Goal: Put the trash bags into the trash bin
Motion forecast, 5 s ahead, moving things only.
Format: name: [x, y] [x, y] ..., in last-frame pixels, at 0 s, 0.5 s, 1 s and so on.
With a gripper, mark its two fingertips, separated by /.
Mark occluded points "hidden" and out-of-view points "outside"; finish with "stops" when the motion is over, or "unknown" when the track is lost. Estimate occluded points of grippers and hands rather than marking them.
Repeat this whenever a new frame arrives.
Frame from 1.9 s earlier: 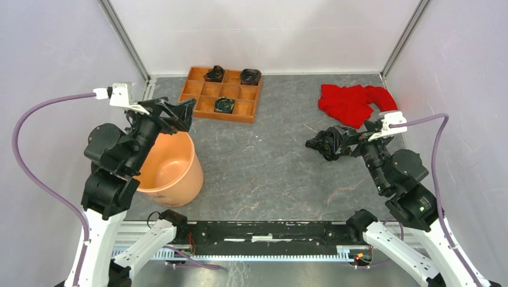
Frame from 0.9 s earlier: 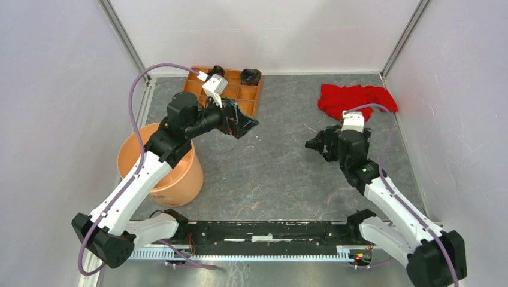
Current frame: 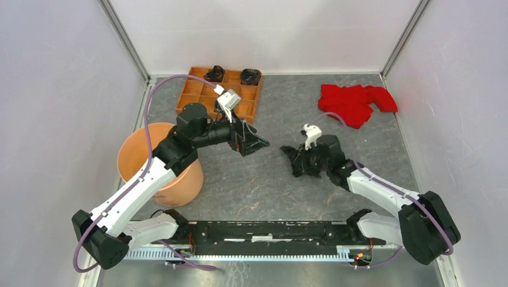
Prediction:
black trash bag: [305, 160] [286, 175] [288, 175] [285, 175] [278, 158] [278, 135] [281, 153] [284, 169] [290, 171] stops
robot's left gripper: [258, 131]/[269, 143] [274, 161]/[287, 171] [265, 166]/[282, 172] [263, 172]/[280, 177] [259, 166]/[277, 170] [241, 137]/[260, 143] [250, 156]/[267, 160] [250, 164]/[267, 167] [249, 185]/[265, 185] [258, 186]/[261, 186] [261, 181]/[261, 181]
robot's right gripper: [295, 161]/[296, 161] [288, 171]/[301, 163] [302, 176]/[321, 179] [294, 179]/[298, 180] [286, 141]/[286, 141] [280, 126]/[280, 126] [288, 121]/[288, 121] [308, 138]/[308, 138] [311, 145]/[311, 145] [311, 156]/[329, 151] [299, 160]/[317, 149]

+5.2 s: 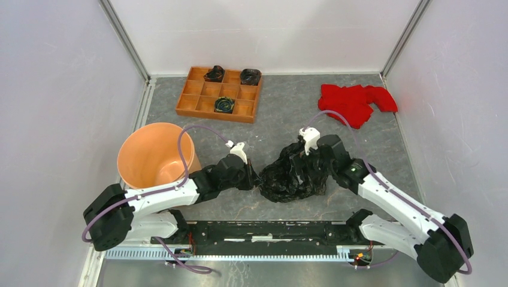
black trash bag: [293, 174] [289, 169] [271, 137] [264, 139] [261, 142] [236, 131] [256, 151] [272, 160] [272, 160] [272, 160] [273, 154]
robot's left gripper: [262, 181]/[262, 181] [260, 178]/[260, 178] [231, 145]/[231, 145] [221, 145]/[221, 145] [217, 136]/[217, 136] [255, 104]/[255, 104] [299, 159]/[299, 159] [266, 155]/[284, 165] [227, 145]/[248, 143] [237, 143]/[254, 139] [251, 140]/[251, 140]
robot's right gripper: [291, 172]/[308, 161] [301, 171]/[301, 171] [300, 123]/[300, 123] [303, 128]/[303, 128] [288, 125]/[290, 124] [305, 147]/[322, 141] [313, 163]/[331, 158] [310, 162]/[329, 154] [303, 159]/[324, 155] [306, 168]/[325, 174] [305, 178]/[308, 180]

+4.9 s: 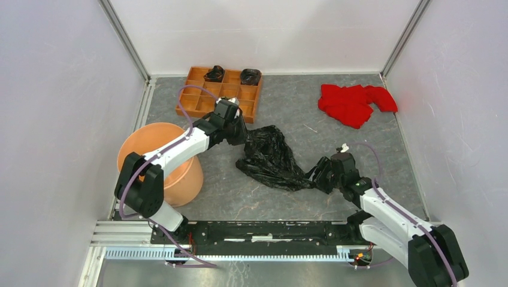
black trash bag: [272, 160] [275, 107] [284, 121] [278, 142] [284, 101] [268, 133] [258, 153] [256, 145] [262, 153] [267, 156] [269, 156]
robot's left gripper: [250, 141]/[251, 140] [276, 64]/[276, 64] [256, 110]/[256, 110] [261, 106]/[261, 106] [243, 141]/[243, 141] [231, 107]/[231, 107] [255, 106]/[255, 106] [272, 99]/[272, 99] [285, 101]/[285, 101] [283, 109]/[283, 109] [280, 108]/[280, 108]
robot's right gripper: [303, 177]/[311, 183] [308, 90]/[308, 90] [306, 122]/[306, 122] [314, 106]/[314, 106] [313, 156]/[313, 156] [309, 131]/[309, 131] [305, 141]/[306, 141] [298, 179]/[303, 173] [302, 141]/[318, 127] [279, 151]/[294, 134] [265, 154]/[280, 139]

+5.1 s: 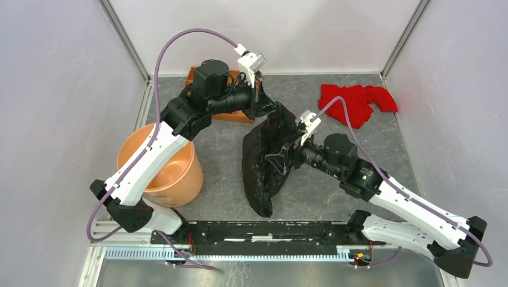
black trash bag: [269, 155] [268, 155] [268, 155] [269, 145] [292, 132] [320, 126] [331, 120] [311, 111] [257, 114] [232, 131] [248, 136]
orange trash bin: [160, 164] [160, 164] [160, 164] [160, 164] [160, 164] [170, 162] [206, 155] [239, 149] [244, 151] hidden hidden
robot's left gripper: [279, 107]/[279, 107] [279, 106]/[279, 106] [278, 106]/[278, 106] [257, 100]/[258, 101] [185, 132]/[211, 129] [200, 152]/[209, 151] [240, 149]/[240, 149] [264, 145]/[280, 152] [186, 132]/[202, 143] [168, 118]/[191, 121] [199, 97]/[228, 98]
robot's right gripper: [266, 155]/[281, 140] [261, 161]/[275, 148] [254, 165]/[268, 153] [274, 138]/[274, 138] [317, 128]/[317, 128] [324, 124]/[324, 124] [333, 109]/[333, 109] [309, 96]/[309, 96] [211, 113]/[211, 113] [273, 111]/[273, 111] [287, 125]/[287, 125]

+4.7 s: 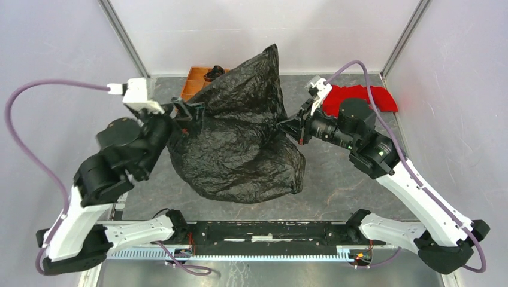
black trash bag: [239, 136] [252, 136] [263, 126] [265, 116] [264, 117] [257, 111] [251, 121] [244, 136] [244, 146] stops
robot's left gripper: [175, 104]/[203, 103] [219, 97]/[245, 100] [232, 104]/[240, 106] [202, 101]/[228, 105] [242, 134]/[253, 151] [242, 142]/[250, 144] [230, 142]/[248, 149] [180, 120]/[204, 121] [169, 124]/[193, 122] [195, 146]/[216, 143] [207, 154]/[225, 152]
robot's right gripper: [278, 123]/[278, 123] [286, 118]/[286, 118] [255, 68]/[255, 68] [259, 62]/[259, 62] [254, 64]/[254, 64] [248, 72]/[248, 72] [239, 115]/[239, 115] [233, 140]/[233, 140] [235, 162]/[235, 162] [226, 148]/[226, 148] [229, 147]/[229, 147]

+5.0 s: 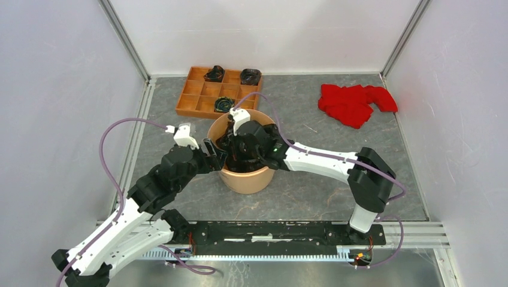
black trash bag: [245, 148] [245, 144] [243, 143] [242, 142] [238, 140] [238, 140] [235, 144] [236, 142] [236, 139] [239, 137] [242, 134]
robot's left gripper: [208, 154]/[226, 152] [208, 149]/[228, 148] [209, 134]/[228, 130] [221, 128]/[227, 126] [211, 126]/[211, 126] [209, 123]/[209, 123] [208, 123]/[208, 123] [207, 122]/[207, 122] [206, 121]/[206, 121] [207, 137]/[212, 137] [200, 135]/[213, 133]
robot's right gripper: [229, 147]/[229, 147] [228, 130]/[228, 130] [231, 140]/[231, 140] [233, 143]/[234, 141] [263, 151]/[277, 129] [254, 146]/[260, 137] [249, 156]/[257, 148] [243, 129]/[264, 115] [240, 124]/[240, 124] [253, 110]/[253, 110] [251, 93]/[251, 93]

